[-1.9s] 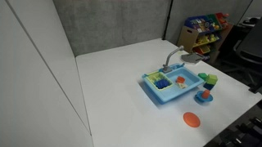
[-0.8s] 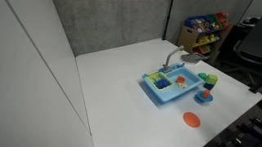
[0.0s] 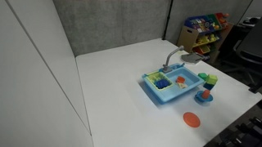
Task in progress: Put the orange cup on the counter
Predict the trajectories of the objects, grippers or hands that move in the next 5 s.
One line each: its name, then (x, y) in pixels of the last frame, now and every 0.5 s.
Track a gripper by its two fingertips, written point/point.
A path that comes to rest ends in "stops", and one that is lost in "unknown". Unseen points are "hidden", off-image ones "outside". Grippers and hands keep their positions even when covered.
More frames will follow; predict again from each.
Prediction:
gripper: outside (260, 30)/(254, 36) (242, 44)/(234, 50) (237, 55)/(228, 60) (237, 56)/(228, 61) (237, 56)/(228, 60) (226, 57)/(217, 62) (213, 62)/(203, 66) (215, 71)/(204, 75) (218, 83)/(208, 87) (217, 88)/(208, 93)

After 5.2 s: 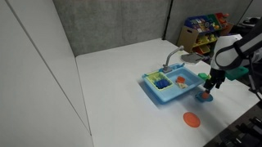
orange cup: (206, 94) (206, 94) (206, 94) (206, 94) (206, 94) (204, 91) (200, 85) (195, 79) (193, 78) (190, 79) (182, 80)
gripper: (217, 89)/(208, 93) (217, 89)/(207, 93) (214, 88)/(205, 92) (210, 89)/(202, 93) (209, 93)/(203, 96) (207, 91)/(204, 93) (204, 85)/(200, 86) (197, 79)/(194, 80) (197, 78)/(193, 80) (193, 79)/(189, 80) (185, 79)/(182, 82)

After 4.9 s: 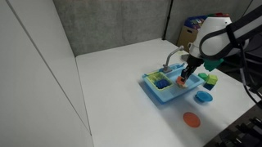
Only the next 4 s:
orange cup: (183, 80) (177, 83) (175, 85) stops
gripper: (186, 79)/(183, 81) (180, 81)/(177, 84) (178, 84)/(175, 86) (179, 81)/(173, 85) (180, 71)/(172, 76) (188, 65)/(180, 69) (202, 58)/(193, 61) (221, 43)/(212, 47) (237, 29)/(227, 32)

